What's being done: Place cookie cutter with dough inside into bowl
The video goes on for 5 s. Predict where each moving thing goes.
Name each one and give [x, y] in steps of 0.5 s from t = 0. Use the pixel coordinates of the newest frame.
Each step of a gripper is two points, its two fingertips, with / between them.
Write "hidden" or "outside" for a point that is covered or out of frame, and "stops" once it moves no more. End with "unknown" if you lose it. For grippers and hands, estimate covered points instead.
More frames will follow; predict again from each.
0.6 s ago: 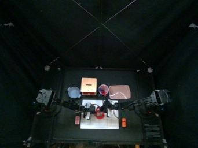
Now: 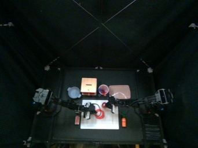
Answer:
cookie cutter with red dough: [105, 105] [105, 106] [106, 106] [106, 106] [106, 106] [106, 106] [106, 106] [104, 105] [98, 103] [84, 97] [75, 94]
robot's left gripper: [97, 113]/[97, 114] [96, 113]/[95, 114] [94, 110]/[94, 113] [94, 109]/[94, 113] [94, 109]/[94, 112] [94, 109]/[94, 112] [94, 109]/[94, 112] [93, 109]/[93, 112] [89, 108]/[89, 111] [82, 108]/[82, 112] [79, 109]/[79, 112]
robot's right gripper: [104, 106]/[105, 104] [105, 107]/[105, 105] [105, 108]/[106, 104] [106, 107]/[107, 102] [106, 107]/[107, 102] [106, 107]/[107, 102] [106, 107]/[107, 102] [106, 107]/[106, 104] [99, 105]/[99, 102] [84, 99]/[85, 96] [74, 96]/[75, 93]

